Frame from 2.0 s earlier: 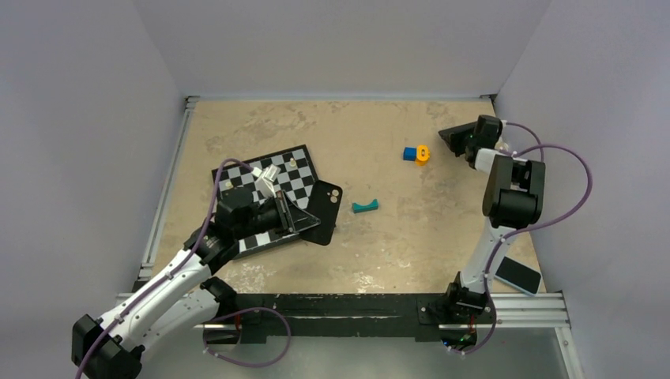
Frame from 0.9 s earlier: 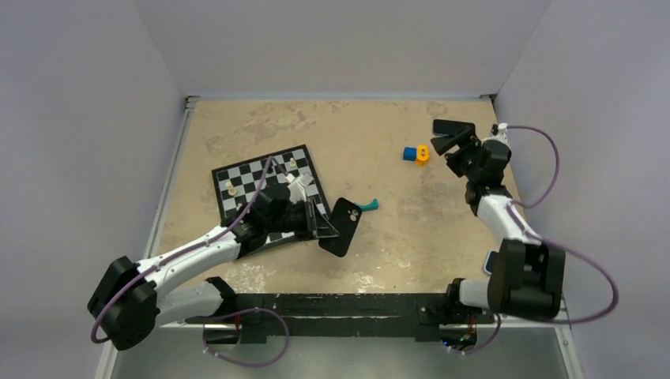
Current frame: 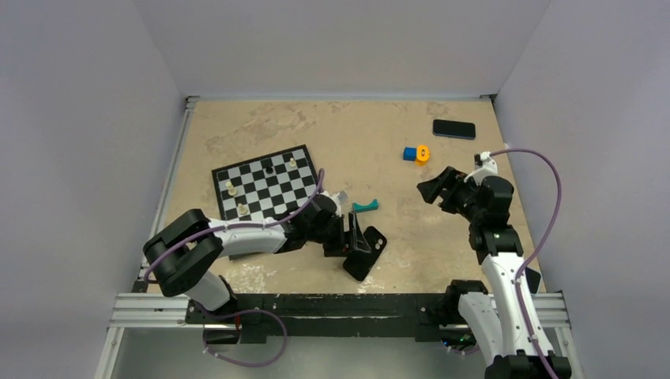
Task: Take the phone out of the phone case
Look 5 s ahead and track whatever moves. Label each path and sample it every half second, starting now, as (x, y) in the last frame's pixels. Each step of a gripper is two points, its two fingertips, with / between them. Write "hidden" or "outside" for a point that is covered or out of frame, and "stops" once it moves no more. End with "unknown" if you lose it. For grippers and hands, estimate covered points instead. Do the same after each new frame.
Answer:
robot's left gripper: (351, 254)/(370, 250) (324, 228)/(351, 231) (326, 166)/(355, 182) (322, 179)/(348, 197) (330, 184)/(353, 203) (333, 187)/(355, 205) stops
robot's right gripper: (419, 185)/(439, 191) (441, 187)/(460, 207) (508, 225)/(511, 252) (516, 239)/(510, 269) (514, 247)/(505, 276) (511, 257)/(501, 285) (511, 257)/(502, 284) (513, 262)/(506, 279) (528, 261)/(528, 262) (537, 201)/(537, 201) (502, 193)/(525, 195)

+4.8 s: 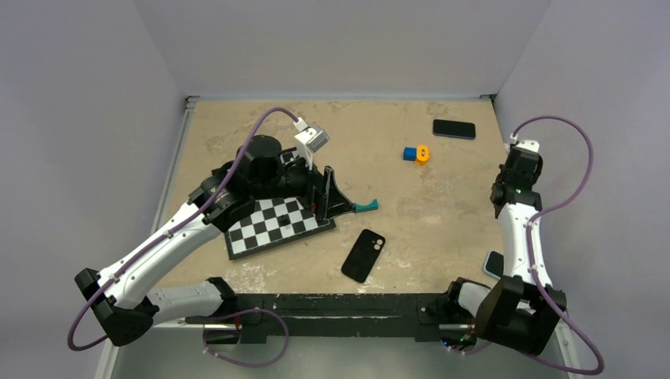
robot's right gripper: (517, 194)/(522, 195) (502, 186)/(526, 210) (496, 240)/(492, 270) (498, 253)/(489, 277) (508, 256)/(498, 282) (508, 263)/(501, 282) (513, 256)/(505, 279) (511, 257)/(505, 279) (519, 229)/(523, 258) (518, 194)/(548, 212) (506, 206)/(541, 209)

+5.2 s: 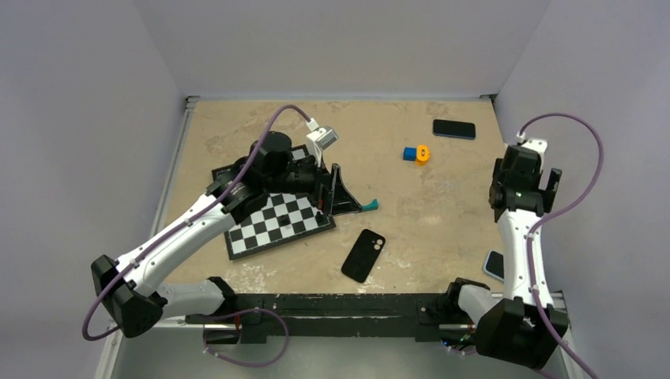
robot's left gripper: (346, 192)/(361, 207) (371, 221)/(385, 231) (380, 220)/(396, 226) (381, 208)/(395, 216) (383, 201)/(396, 210) (383, 197)/(396, 203) (385, 195)/(397, 202) stops
robot's right gripper: (512, 192)/(548, 200) (504, 188)/(525, 216) (502, 256)/(501, 257) (508, 269)/(508, 270) (508, 261)/(508, 261) (508, 254)/(508, 254) (517, 245)/(517, 245) (510, 263)/(510, 263) (512, 257)/(512, 257) (505, 204)/(506, 204) (511, 250)/(511, 258)

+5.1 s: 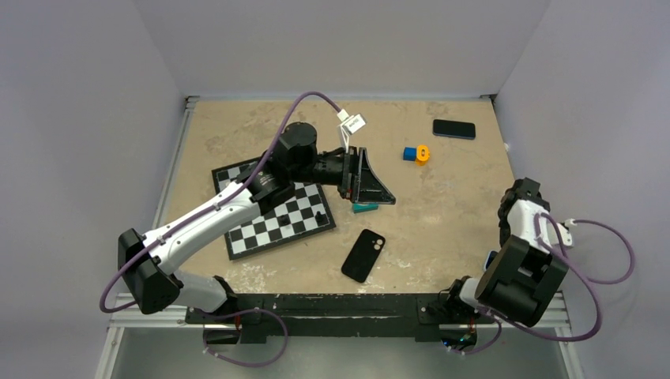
phone in light blue case: (515, 273) (515, 273) (515, 273) (515, 273) (515, 273) (515, 273) (515, 273) (515, 273) (514, 271) (510, 261) (504, 246)
robot's left gripper: (385, 193)/(395, 199) (380, 196)/(389, 202) (382, 197)/(391, 203) (379, 187)/(387, 192) (380, 184)/(387, 188) (378, 183)/(384, 187) (377, 182)/(382, 188) (383, 182)/(388, 185) stops
robot's right gripper: (513, 253)/(513, 254) (513, 271)/(513, 271) (514, 285)/(514, 285) (513, 287)/(513, 287) (514, 283)/(514, 283) (518, 266)/(518, 266) (515, 287)/(515, 287) (517, 288)/(517, 288) (514, 288)/(514, 288) (514, 278)/(514, 278) (515, 258)/(515, 258)

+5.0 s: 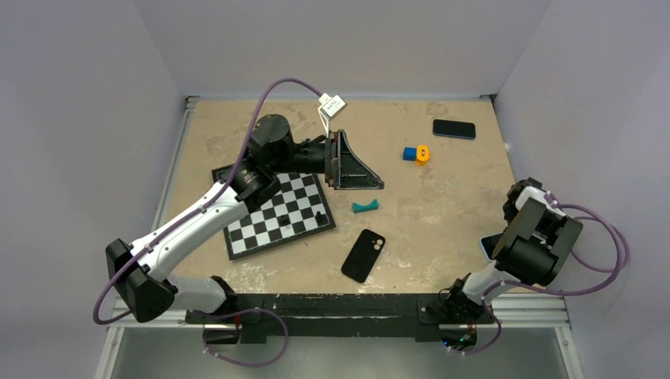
phone in light blue case: (505, 247) (488, 226) (486, 224) (486, 224) (484, 224) (476, 224) (466, 223) (458, 221) (455, 220) (447, 205) (409, 186)
robot's left gripper: (380, 179)/(383, 183) (380, 178)/(383, 182) (352, 174)/(362, 189) (343, 176)/(353, 194) (343, 178)/(352, 196) (343, 178)/(352, 196) (342, 179)/(351, 197) (342, 180)/(351, 197) (337, 173)/(348, 190) (318, 159)/(337, 174) (317, 165)/(337, 180)
robot's right gripper: (515, 259)/(515, 259) (498, 216)/(498, 216) (497, 181)/(521, 204) (490, 200)/(513, 220) (479, 203)/(501, 222) (465, 201)/(485, 220) (476, 207)/(494, 230) (447, 210)/(465, 232) (443, 213)/(466, 230) (445, 213)/(463, 225) (395, 187)/(401, 203)

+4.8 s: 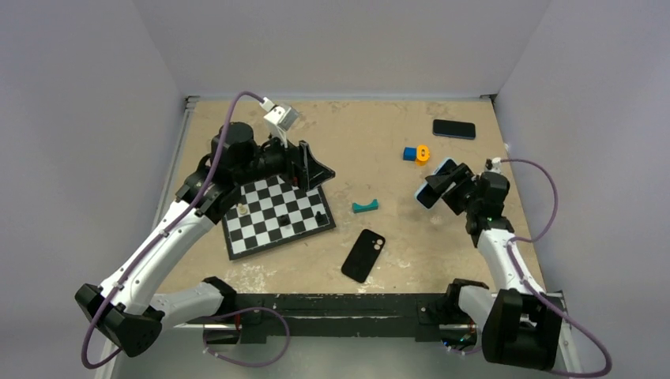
phone in light blue case: (437, 183) (366, 191) (353, 191) (356, 187) (323, 196) (331, 238) (335, 244) (333, 226) (330, 209) (323, 204) (323, 207)
robot's left gripper: (313, 158)/(334, 172) (326, 188)/(345, 207) (329, 193)/(346, 205) (343, 192)/(344, 193) (311, 197)/(313, 198) (318, 232)/(320, 235) (323, 235)/(323, 237) (309, 203)/(319, 214) (333, 194)/(334, 195) (324, 188)/(325, 189) (327, 194)/(327, 195)
robot's right gripper: (427, 180)/(439, 193) (363, 183)/(362, 202) (350, 185)/(346, 206) (353, 182)/(348, 202) (361, 202)/(372, 202) (344, 233)/(350, 213) (341, 251)/(340, 247) (336, 233)/(336, 231) (334, 220)/(333, 219) (343, 243)/(341, 231) (340, 247)/(338, 238)

